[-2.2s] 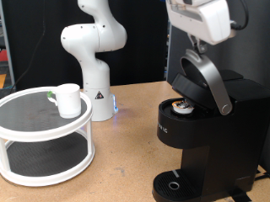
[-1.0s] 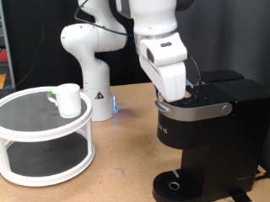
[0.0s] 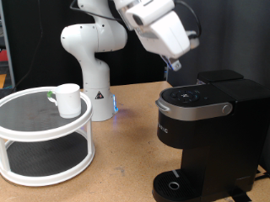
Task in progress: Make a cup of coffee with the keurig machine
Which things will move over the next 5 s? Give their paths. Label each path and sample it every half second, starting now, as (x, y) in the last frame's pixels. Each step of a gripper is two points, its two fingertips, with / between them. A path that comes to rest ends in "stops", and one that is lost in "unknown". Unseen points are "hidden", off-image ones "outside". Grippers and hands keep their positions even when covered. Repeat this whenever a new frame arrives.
robot gripper: (177, 69)/(174, 67) (170, 62)/(167, 60) (162, 56)/(160, 54) (150, 52)/(149, 50) (133, 44)/(134, 42) (123, 40)/(124, 39) (107, 38)/(108, 36) (91, 37)/(93, 35) (76, 38)/(78, 36) (57, 40)/(59, 37) (50, 39)/(53, 36)

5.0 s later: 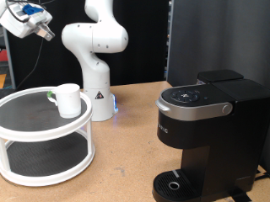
white mug: (67, 100) (67, 100) (67, 100) (67, 100) (67, 100) (67, 100) (67, 100) (67, 100) (69, 96) (75, 84) (87, 87)
robot gripper: (50, 39)/(53, 36) (50, 53)/(53, 51) (50, 70)/(53, 67) (46, 82)/(53, 79) (44, 90)/(56, 83) (45, 96)/(58, 86) (46, 99)/(59, 88) (49, 98)/(56, 91) (53, 94)/(55, 91) (59, 82)/(62, 80) (70, 84)/(72, 81)

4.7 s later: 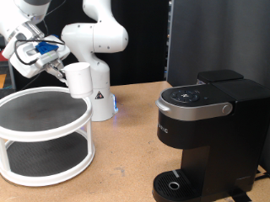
white mug: (78, 80) (92, 91) (107, 103) (118, 111) (127, 117) (124, 136) (126, 145) (140, 152) (155, 158) (166, 162) (171, 166)
robot gripper: (62, 77)/(64, 75) (75, 88)/(78, 85) (89, 98)/(92, 95) (100, 106)/(103, 103) (109, 112)/(112, 109) (106, 129)/(110, 126) (109, 138)/(113, 134) (123, 146)/(127, 142) (138, 151)/(141, 147) (149, 155)/(153, 151) (154, 159)/(157, 155)

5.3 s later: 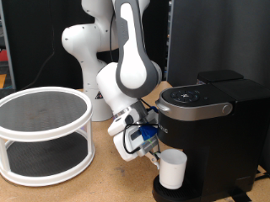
robot gripper: (155, 161)/(158, 157) (148, 163)/(159, 151) (136, 157)/(152, 141) (128, 148)/(144, 131) (127, 144)/(143, 126) (128, 131)/(143, 111) (128, 122)/(143, 101) (133, 104)/(147, 83) (136, 77)/(148, 56) (134, 60)/(146, 40) (135, 59)/(142, 45)

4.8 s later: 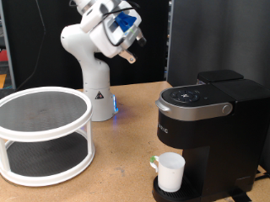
robot gripper: (133, 61)/(143, 43) (138, 57)/(141, 47) (149, 53)/(145, 46) (164, 47)/(155, 41) (171, 47)/(162, 43) (180, 52)/(170, 47) (189, 58)/(179, 51) (193, 65)/(184, 59) (188, 74)/(184, 71) (184, 83)/(181, 82) (182, 89)/(180, 88)

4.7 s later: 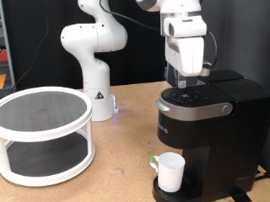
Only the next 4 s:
robot gripper: (182, 88)/(180, 86) (182, 91)/(179, 89) (181, 94)/(179, 92) (181, 96)/(179, 95) (182, 97)/(181, 95) (183, 97)/(181, 96) (182, 97)/(180, 95) (180, 95)/(179, 94) (178, 94)/(177, 93)

